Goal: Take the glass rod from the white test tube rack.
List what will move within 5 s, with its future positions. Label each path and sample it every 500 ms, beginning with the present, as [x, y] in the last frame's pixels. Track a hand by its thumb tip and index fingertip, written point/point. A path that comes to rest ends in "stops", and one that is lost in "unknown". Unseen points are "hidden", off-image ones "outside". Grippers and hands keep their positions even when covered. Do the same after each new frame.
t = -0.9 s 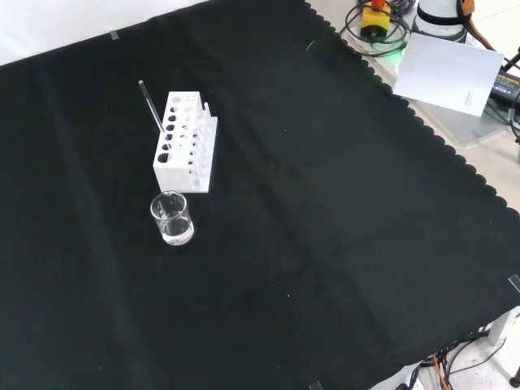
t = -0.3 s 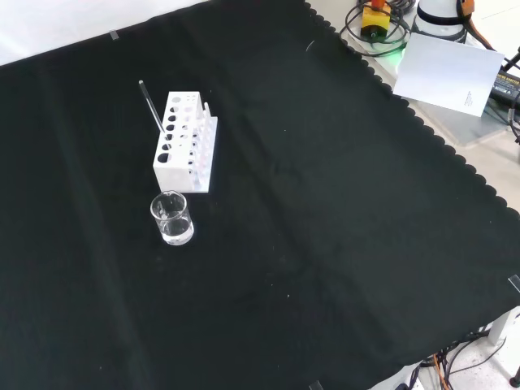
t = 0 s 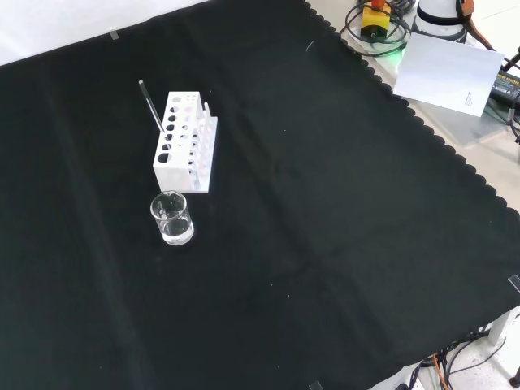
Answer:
white five-fingered robot hand: outside outside outside outside outside outside outside [141, 31]/[77, 16] [145, 45]/[86, 34] [146, 55]/[100, 51] [150, 65]/[112, 63]

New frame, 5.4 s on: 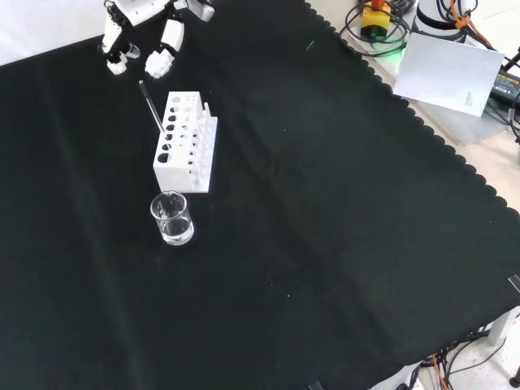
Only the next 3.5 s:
glass rod: [159, 122] [159, 122] [159, 122] [159, 122] [160, 121] [155, 108] [152, 86] [151, 62]
white five-fingered robot hand: [154, 73]/[119, 71] [154, 80]/[120, 78] [154, 85]/[120, 83] [152, 89]/[129, 88] [152, 93]/[139, 91] [150, 83]/[137, 80] [149, 60]/[136, 56] [155, 37]/[142, 32]

